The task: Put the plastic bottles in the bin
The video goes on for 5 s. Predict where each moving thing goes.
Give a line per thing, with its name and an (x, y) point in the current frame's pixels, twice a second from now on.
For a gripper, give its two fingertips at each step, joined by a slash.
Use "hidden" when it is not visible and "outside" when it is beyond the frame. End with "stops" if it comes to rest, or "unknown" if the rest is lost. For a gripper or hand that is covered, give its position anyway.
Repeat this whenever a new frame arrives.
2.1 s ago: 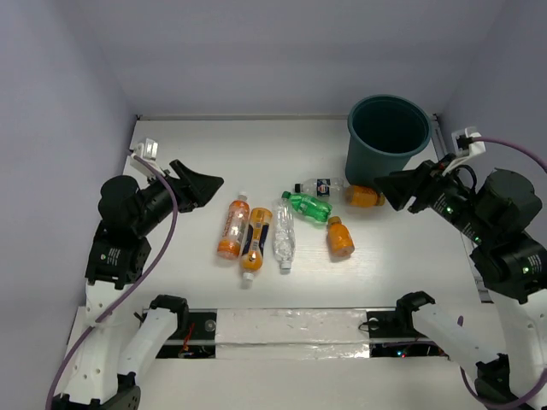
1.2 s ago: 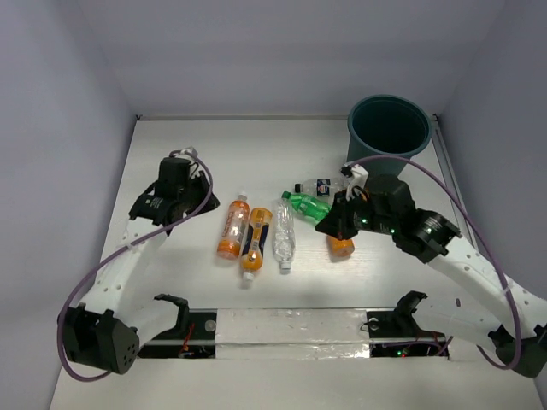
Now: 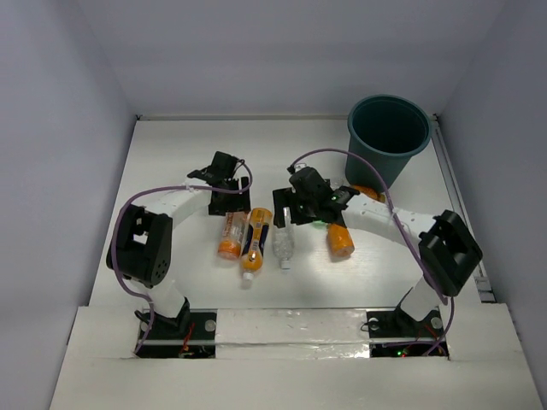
tall orange bottle with pale label: (233, 227) (227, 216) (220, 203) (224, 186) (242, 174) (260, 162) (318, 126) (370, 103) (386, 110) (388, 143) (378, 140)
clear bottle with white cap: (284, 232) (284, 233) (284, 234) (302, 216) (342, 182) (381, 147) (383, 137) (387, 138) hidden hidden hidden
robot's left gripper: (227, 213)/(246, 212) (222, 221)/(242, 220) (216, 213)/(229, 212) (211, 172)/(225, 170) (226, 175)/(239, 173) (258, 154)/(270, 153) (329, 104)/(344, 105) (374, 90)/(388, 89) (373, 87)/(390, 84) (366, 82)/(398, 81) (312, 130)/(313, 130)
robot's right gripper: (276, 220)/(302, 215) (273, 213)/(299, 210) (274, 215)/(296, 213) (280, 179)/(298, 179) (431, 52)/(450, 67) (414, 85)/(441, 103) (435, 127)/(435, 127) (411, 194)/(411, 194) (407, 222)/(407, 222) (410, 224)/(410, 224) (402, 211)/(402, 211)

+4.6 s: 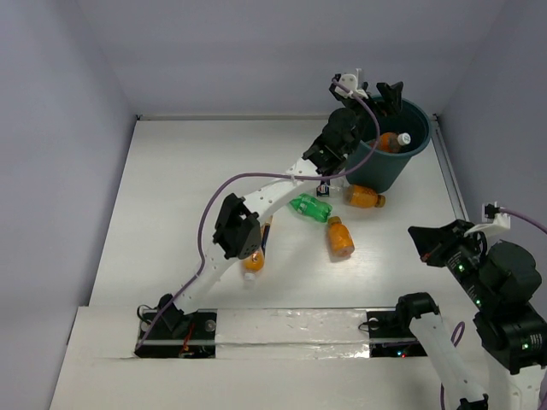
tall orange bottle with pale label: (386, 143) (377, 139) (368, 136) (368, 138) (368, 138) (368, 138) (368, 138) (368, 138) hidden (367, 136) (367, 136)
tall orange bottle with dark blue label: (256, 243) (256, 243) (256, 243) (265, 218) (276, 186) (341, 109) (376, 106) (386, 105) (401, 139) (397, 144) (397, 144)
robot's left gripper: (366, 82)/(398, 82) (304, 139)/(304, 139) (241, 220)/(266, 219) (250, 221)/(268, 223) (271, 174)/(287, 176) (340, 60)/(356, 55) (361, 86)/(374, 77) (350, 78)/(366, 70) (361, 92)/(396, 88) (309, 108)/(314, 107) (269, 232)/(289, 225)
robot's right gripper: (411, 224)/(411, 224) (400, 210)/(400, 210) (380, 196)/(390, 198) (378, 199)/(394, 202) (385, 209)/(397, 211) (393, 235)/(393, 235) (390, 241)/(390, 241) (388, 243)/(388, 243) (384, 239)/(384, 239) (365, 234)/(376, 238) (335, 235)/(359, 244)

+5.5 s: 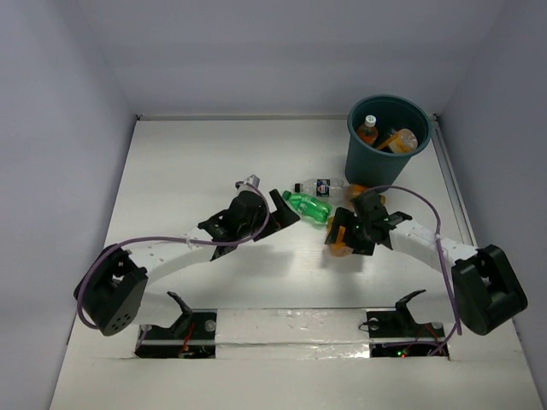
green bottle: (309, 206) (309, 206) (309, 206) (309, 206) (309, 206) (309, 206) (303, 210) (291, 203) (264, 191) (240, 183) (234, 181)
small orange juice bottle: (338, 237) (354, 207) (375, 148) (384, 107) (378, 119) (371, 130) (368, 135) stops
robot's left gripper: (275, 228)/(296, 218) (280, 230)/(301, 219) (289, 220)/(309, 206) (285, 217)/(304, 201) (288, 211)/(307, 196) (291, 206)/(309, 192) (289, 204)/(300, 197) (273, 195)/(286, 190) (243, 181)/(257, 177) (217, 169)/(232, 165) (211, 163)/(227, 159)
robot's right gripper: (327, 241)/(351, 250) (337, 233)/(355, 240) (369, 135)/(392, 144) (377, 124)/(400, 131) (381, 118)/(407, 127) (350, 164)/(377, 167) (337, 193)/(363, 194) (339, 198)/(361, 198) (311, 184)/(333, 174) (308, 192)/(328, 175) (306, 203)/(324, 188)

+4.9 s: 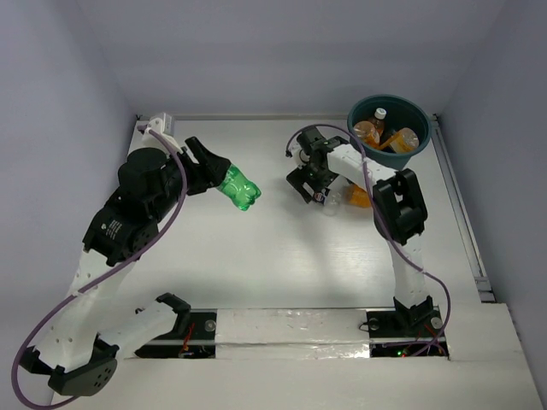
green bottle: (233, 183) (238, 175) (243, 163) (251, 160) (264, 149) (334, 108) (358, 122) (371, 137) stops
clear Pepsi bottle with black cap: (320, 195) (303, 188) (397, 99) (393, 120) (396, 125) stops
robot's left gripper: (211, 165)/(227, 160) (217, 157)/(233, 153) (223, 146)/(237, 143) (231, 143)/(246, 139) (247, 132)/(261, 129) (313, 86)/(330, 84) (345, 92)/(360, 89) (351, 97)/(384, 93) (304, 117)/(325, 117) (267, 197)/(284, 198) (262, 212)/(278, 215)
robot's right gripper: (308, 201)/(326, 185) (293, 189)/(307, 183) (387, 85)/(406, 88) (392, 100)/(408, 107) (397, 97)/(423, 111) (446, 94)/(446, 94) (415, 160)/(415, 160) (401, 179)/(402, 179) (372, 210)/(386, 222) (373, 197)/(382, 222) (362, 184)/(363, 210)

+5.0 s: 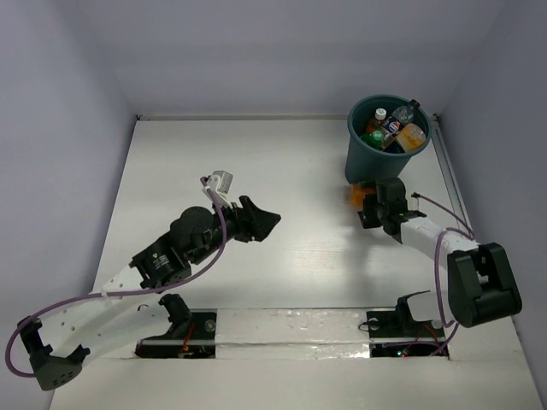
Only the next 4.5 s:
small orange juice bottle: (366, 196) (366, 196) (356, 200) (328, 182) (356, 95) (365, 100) (362, 117) (368, 120) stops
robot's left gripper: (262, 213)/(278, 215) (258, 216)/(274, 218) (244, 217)/(260, 218) (241, 195)/(259, 197) (238, 192)/(256, 195) (236, 192)/(253, 194) (237, 192)/(255, 194) (237, 192)/(255, 194) (224, 172)/(251, 174) (196, 148)/(228, 147)
robot's right gripper: (361, 183)/(362, 210) (361, 187)/(359, 212) (358, 194)/(358, 212) (291, 202)/(302, 217) (344, 80)/(352, 97) (351, 96)/(357, 115) (352, 107)/(352, 128) (360, 95)/(356, 122) (373, 86)/(373, 86) (444, 172)/(458, 156)

